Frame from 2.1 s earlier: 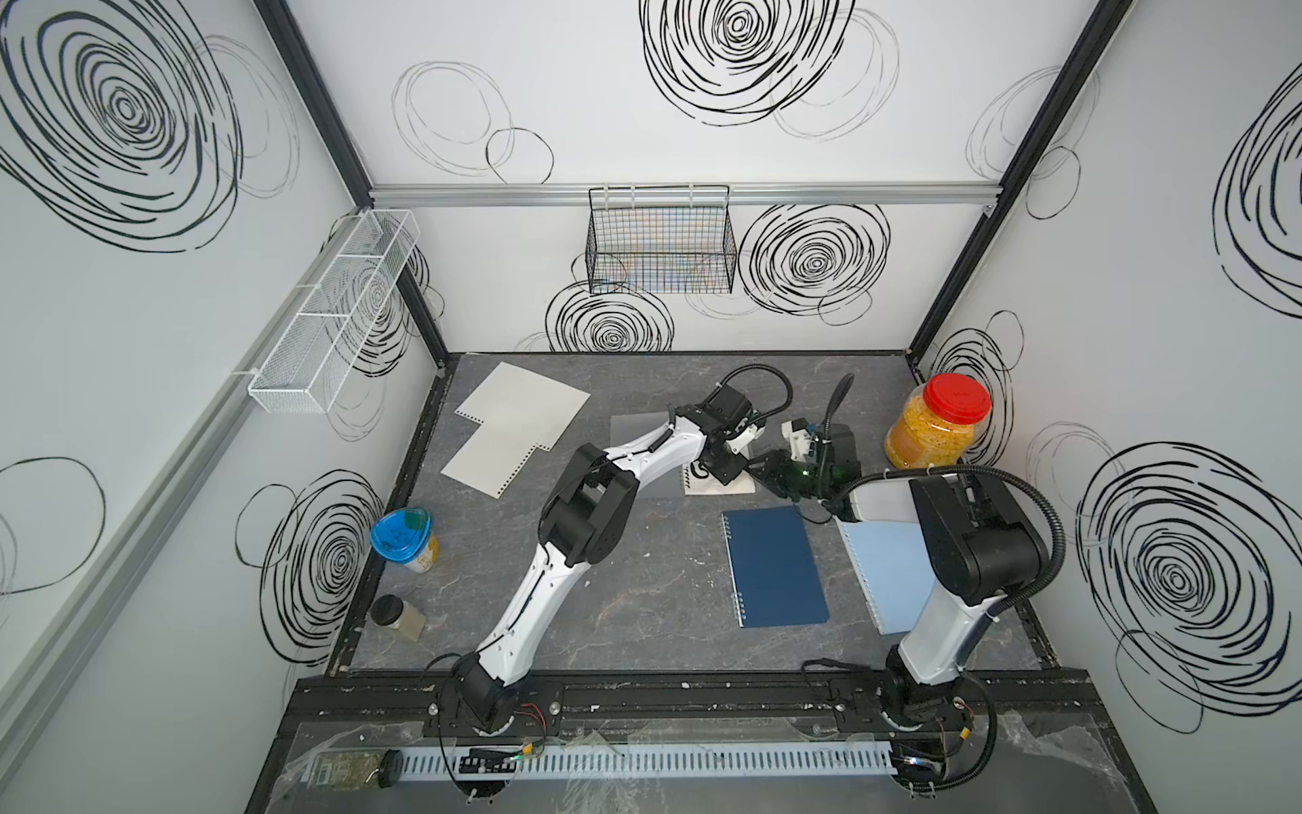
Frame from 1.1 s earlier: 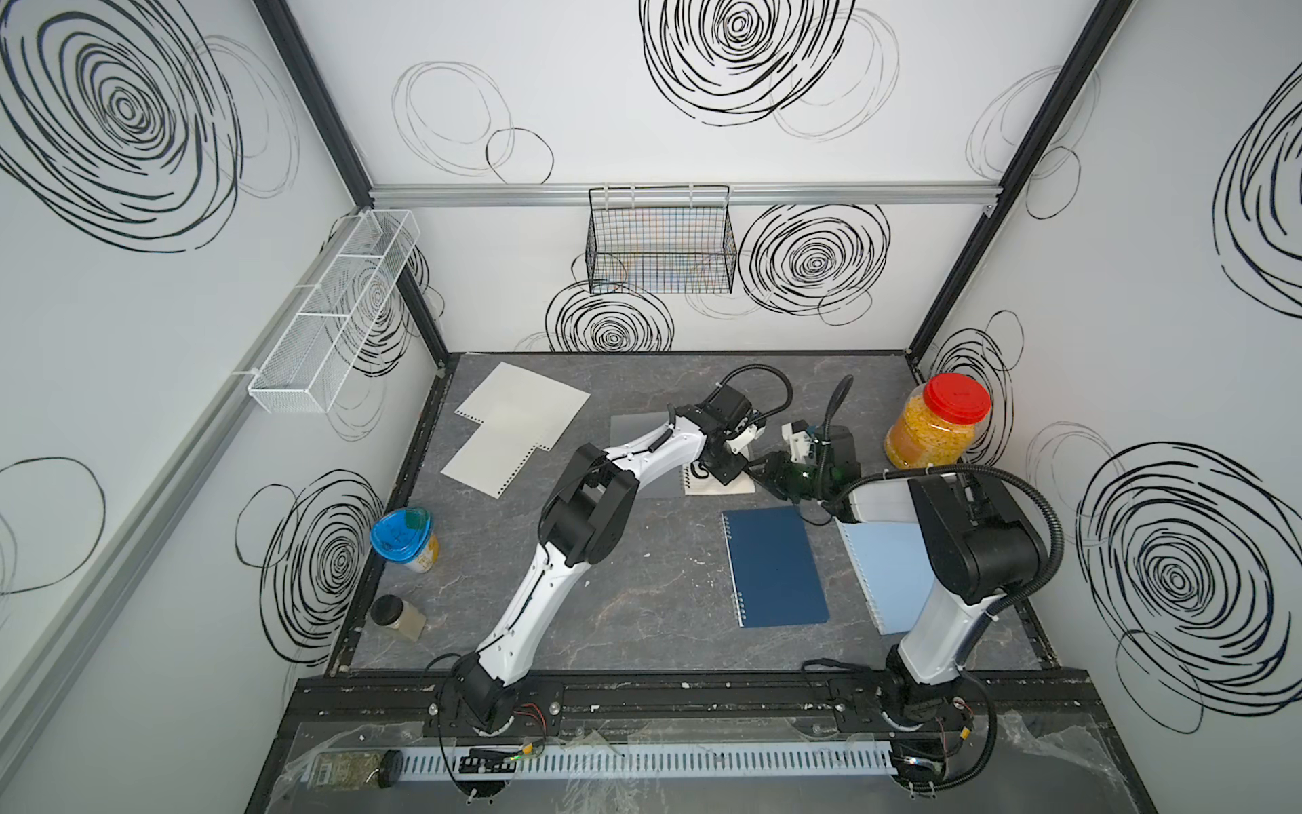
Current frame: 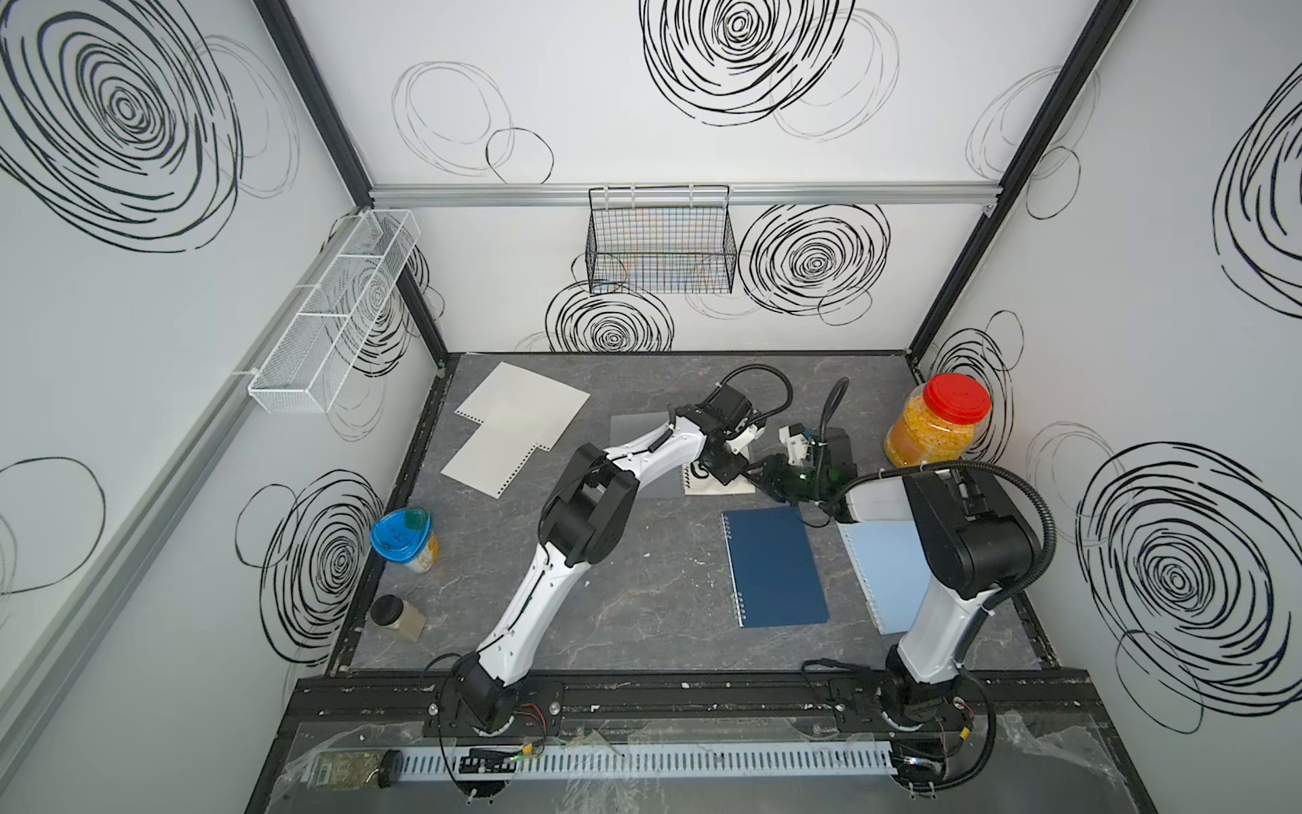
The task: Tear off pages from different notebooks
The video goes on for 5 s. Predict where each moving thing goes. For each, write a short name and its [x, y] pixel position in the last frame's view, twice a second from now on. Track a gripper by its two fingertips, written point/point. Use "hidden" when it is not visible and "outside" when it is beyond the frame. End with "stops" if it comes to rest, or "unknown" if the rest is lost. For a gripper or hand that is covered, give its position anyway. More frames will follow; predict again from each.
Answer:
robot's left gripper: [727, 472]/[727, 472] [727, 472]/[727, 472] [727, 471]/[727, 472] [724, 471]/[727, 473] [723, 455]/[735, 464] [722, 437]/[740, 448] [715, 441]/[735, 452] [716, 444]/[727, 450] [714, 448]/[719, 451] stops
robot's right gripper: [740, 472]/[747, 478] [741, 470]/[744, 474] [742, 475]/[742, 476] [742, 480]/[743, 480] [736, 481]/[737, 482] [721, 476]/[722, 477] [708, 477]/[709, 477] [708, 477]/[709, 477] [708, 480]/[709, 480] [706, 480]/[710, 481] [726, 467]/[738, 471]

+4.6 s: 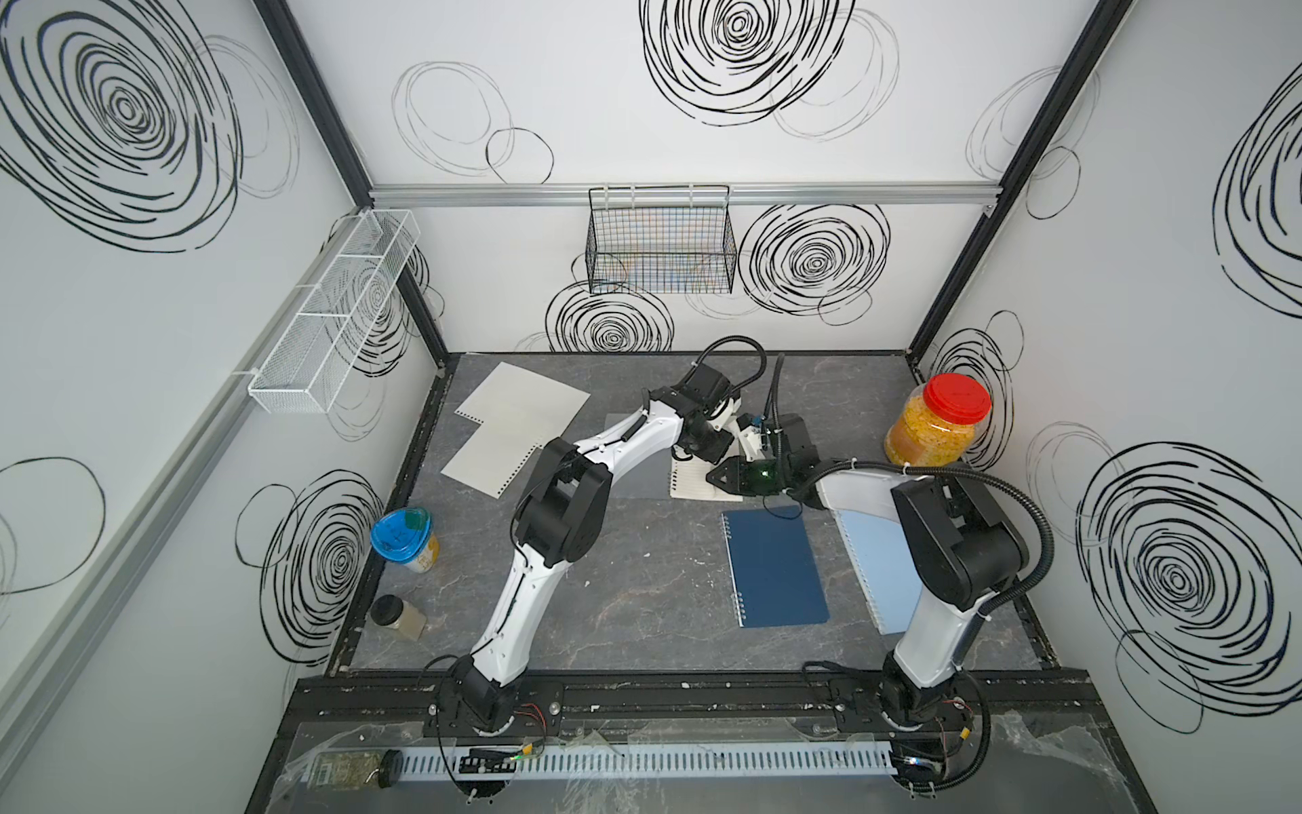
robot's left gripper: [717, 450]/[717, 451] [716, 453]/[717, 453] [715, 463]/[716, 463] [721, 460]/[721, 461] [724, 459]/[724, 459] [717, 453]/[733, 461] [693, 439]/[711, 446] [654, 471]/[668, 475] [659, 474]/[671, 478] [678, 485]/[691, 490] [659, 454]/[676, 458]
robot's right gripper: [705, 479]/[713, 480] [730, 465]/[742, 470] [727, 440]/[744, 449] [724, 436]/[741, 447] [724, 436]/[735, 444] [722, 432]/[733, 440] stops

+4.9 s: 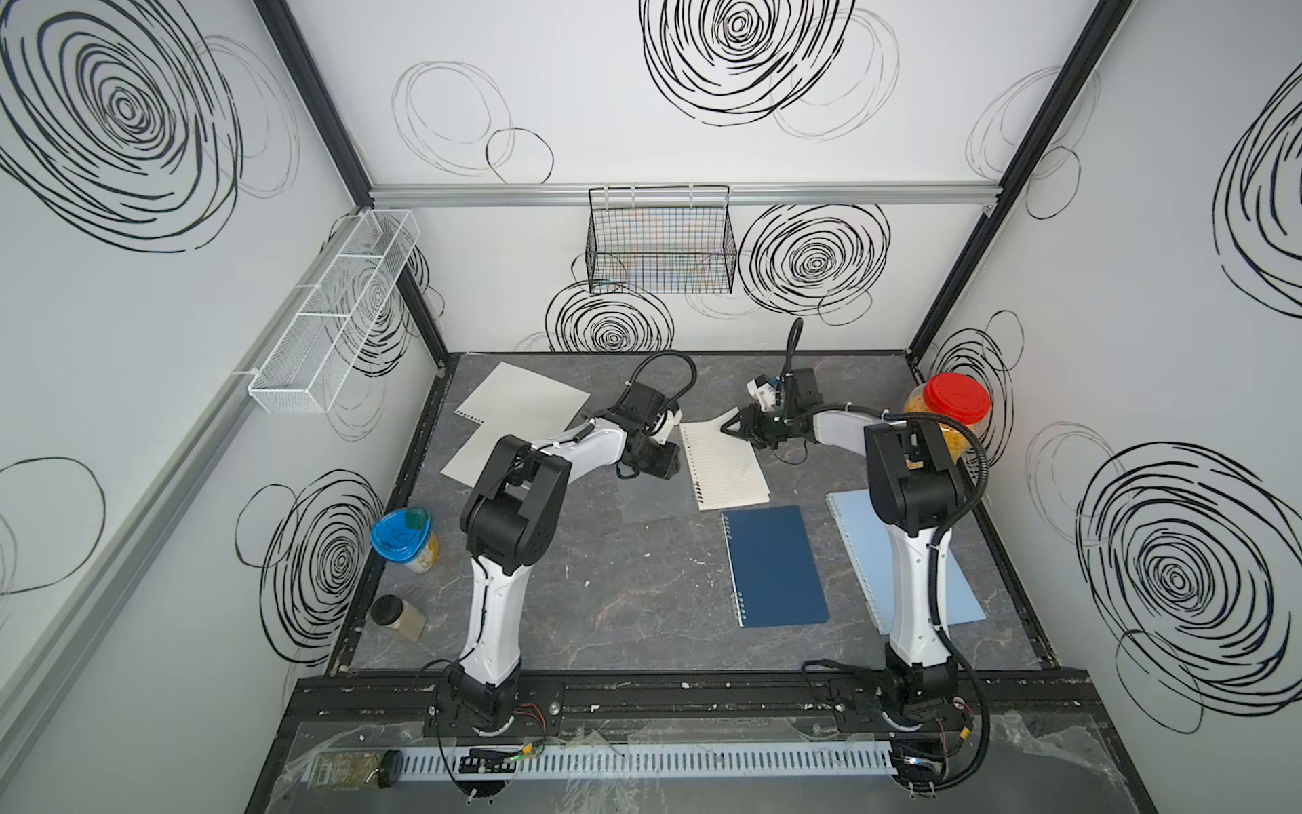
cream notebook page: [724, 462] [724, 462] [724, 462] [716, 460] [689, 461] [686, 458] [685, 459] [681, 465] [680, 468] [680, 468] [612, 547]
robot's left gripper: [663, 464]/[679, 469] [657, 444]/[674, 448] [653, 433]/[670, 436] [650, 431]/[666, 436] [648, 431]/[662, 435] [643, 430]/[658, 433] [669, 419]/[685, 424] [691, 425]/[705, 429] stops
robot's right gripper: [722, 429]/[729, 434] [719, 425]/[728, 430] [719, 422]/[723, 425] [703, 423]/[704, 423] [668, 470]/[669, 470] [666, 458]/[667, 457] [659, 464]/[660, 464] [654, 469]/[655, 468] [651, 474]/[652, 473] [652, 476]/[653, 475] [593, 554]/[594, 553]

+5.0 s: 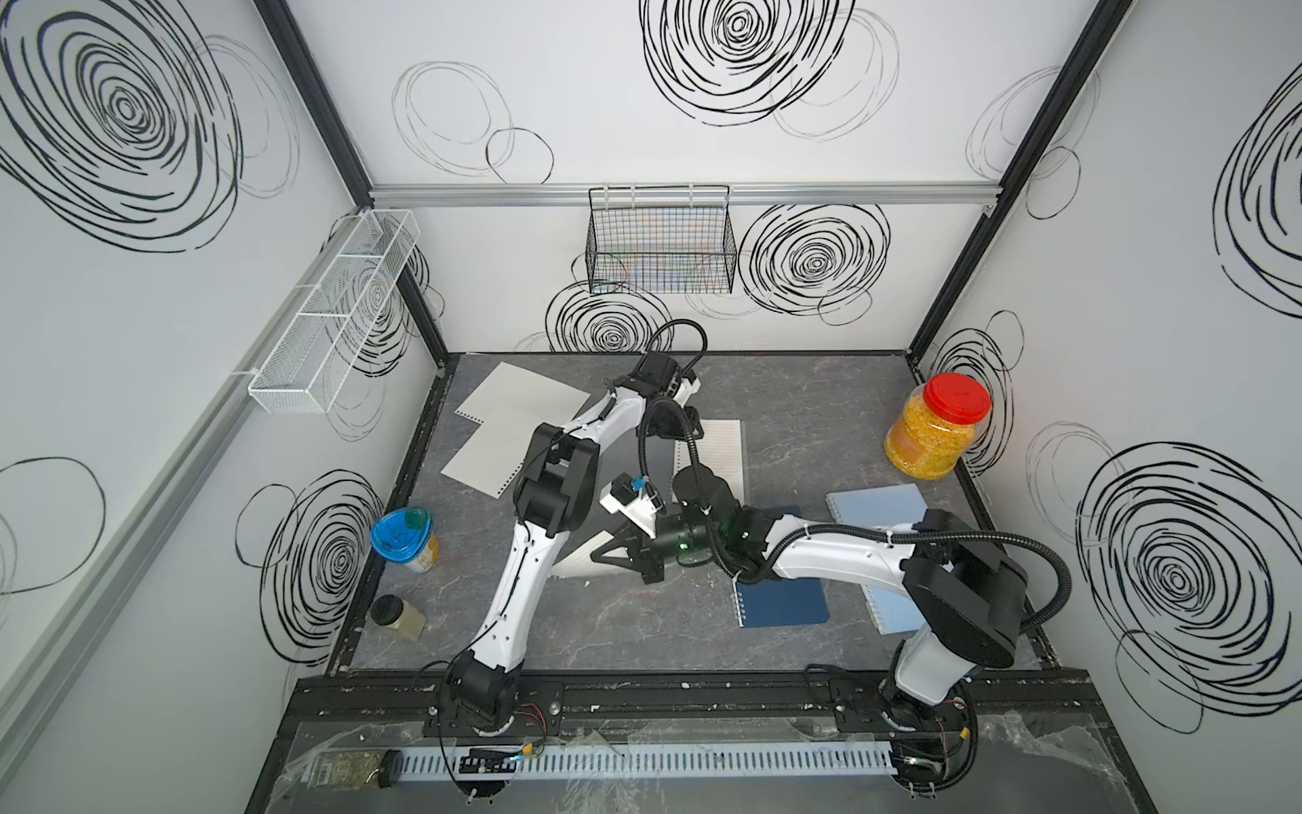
cream notebook page: [612, 547] [645, 518] [677, 488] [686, 454] [686, 439] [686, 436] [688, 429] [688, 425] [663, 429] [545, 421] [543, 462]
robot's left gripper: [691, 435]/[703, 437] [689, 431]/[704, 433] [642, 362]/[662, 364] [604, 409]/[623, 410] [632, 412]/[647, 420] [645, 414]/[660, 425] [661, 414]/[673, 427] [669, 420]/[671, 422] [645, 419]/[645, 419] [537, 420]/[538, 420] [524, 458]/[524, 458]
robot's right gripper: [593, 554]/[594, 553] [633, 485]/[634, 485] [664, 454]/[665, 453] [671, 419]/[672, 419] [673, 409]/[674, 408] [675, 400]/[675, 399] [686, 387]/[686, 387] [695, 384]/[695, 383] [699, 385]/[704, 383] [722, 393]/[729, 393] [725, 395]/[732, 396]

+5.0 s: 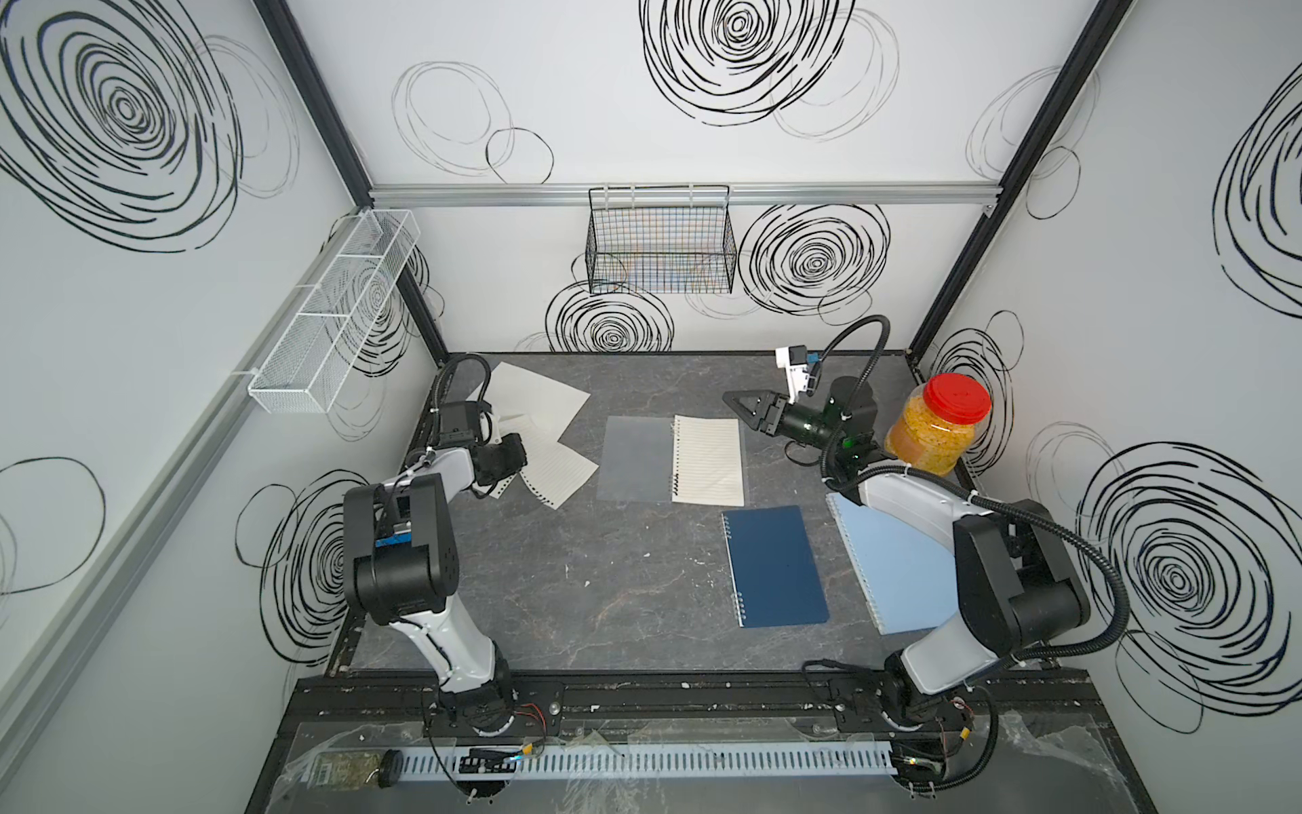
robot's left gripper: [524, 458]/[524, 458] [503, 466]/[511, 461] [492, 470]/[510, 462] [477, 464]/[503, 452] [490, 465]/[515, 454] [485, 463]/[519, 450] [483, 452]/[526, 442] [501, 458]/[537, 457] [494, 452]/[536, 456] [514, 442]/[557, 440] [574, 430]/[611, 428]
robot's right gripper: [725, 395]/[732, 396] [725, 398]/[732, 399] [725, 398]/[732, 399] [725, 399]/[732, 400] [725, 399]/[732, 400] [725, 399]/[732, 401] [724, 401]/[732, 403] [724, 403]/[732, 405] [724, 404]/[733, 406] [725, 408]/[735, 410] [724, 431]/[739, 438]

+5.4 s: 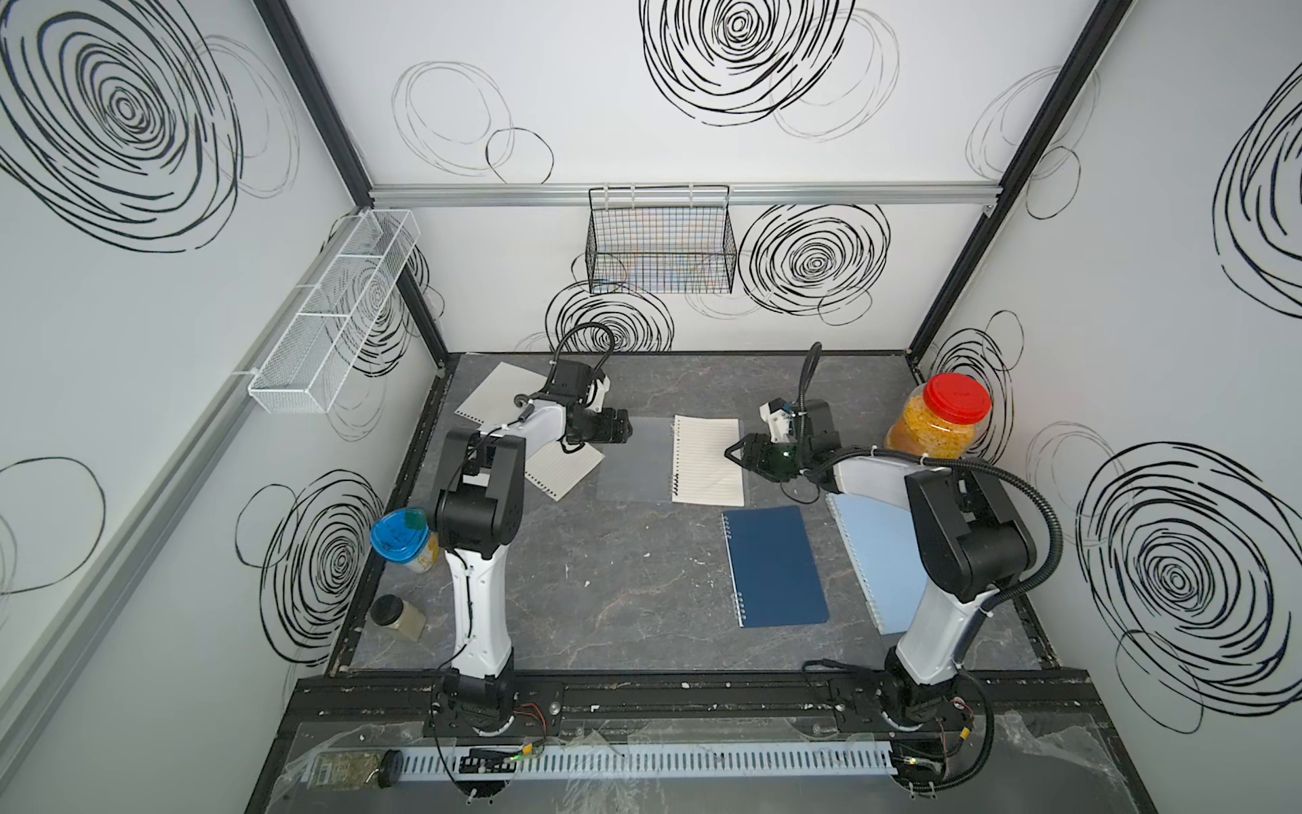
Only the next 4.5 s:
spiral notebook with translucent cover: [671, 460] [673, 460] [676, 460] [680, 459] [681, 458] [690, 456] [699, 454] [705, 457] stops
robot's left gripper: [598, 433]/[632, 432] [604, 437]/[638, 437] [612, 437]/[643, 435] [613, 432]/[643, 429] [617, 422]/[646, 418] [630, 415]/[659, 415] [665, 427]/[692, 432] [694, 427]/[717, 436] [695, 416]/[717, 427] [663, 415]/[693, 422]
robot's right gripper: [726, 453]/[743, 461] [732, 457]/[749, 467] [732, 464]/[749, 474] [732, 463]/[749, 473] [731, 463]/[748, 472] [731, 462]/[747, 471] [730, 462]/[747, 471] [732, 461]/[749, 470] [756, 443]/[773, 454] [759, 446]/[775, 456]

